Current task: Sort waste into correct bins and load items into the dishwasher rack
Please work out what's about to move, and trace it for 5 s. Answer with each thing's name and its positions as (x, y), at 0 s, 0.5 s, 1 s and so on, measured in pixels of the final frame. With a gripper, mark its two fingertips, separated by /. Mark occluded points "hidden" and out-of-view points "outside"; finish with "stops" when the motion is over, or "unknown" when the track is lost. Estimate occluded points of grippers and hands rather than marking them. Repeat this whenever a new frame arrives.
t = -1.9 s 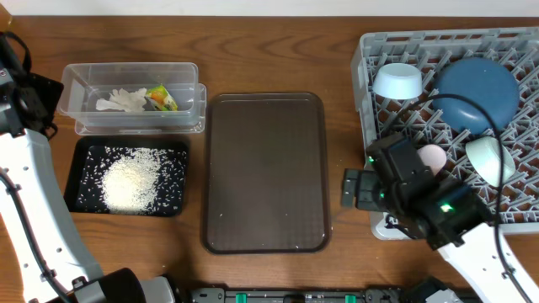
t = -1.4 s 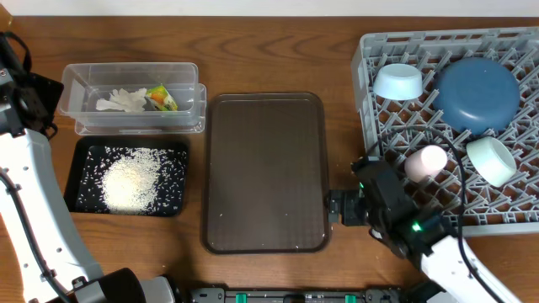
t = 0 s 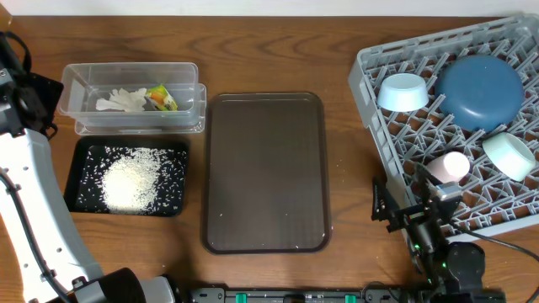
robot's left gripper: (17, 140)/(38, 94) (17, 140)/(38, 94) (17, 140)/(38, 94) (17, 140)/(38, 94) (17, 140)/(38, 94) (17, 140)/(38, 94) (17, 140)/(38, 94) (17, 140)/(38, 94) outside/(16, 91) (25, 153)/(56, 101) (78, 186)/(111, 145)
robot's right gripper: (375, 176)/(414, 165) (384, 171)/(428, 158) (378, 176)/(421, 168) stops

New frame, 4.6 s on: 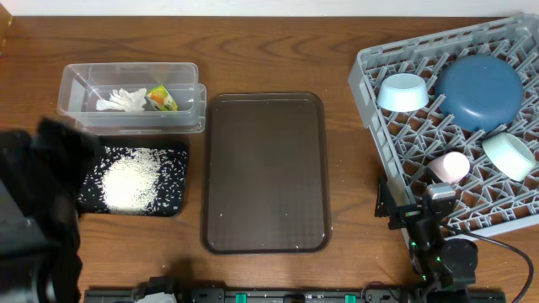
robot's left gripper: (33, 171)/(66, 120) (93, 176)/(126, 140) (127, 169)/(164, 154) (138, 173)/(174, 163) (146, 171)/(187, 168) (140, 176)/(181, 169) stops

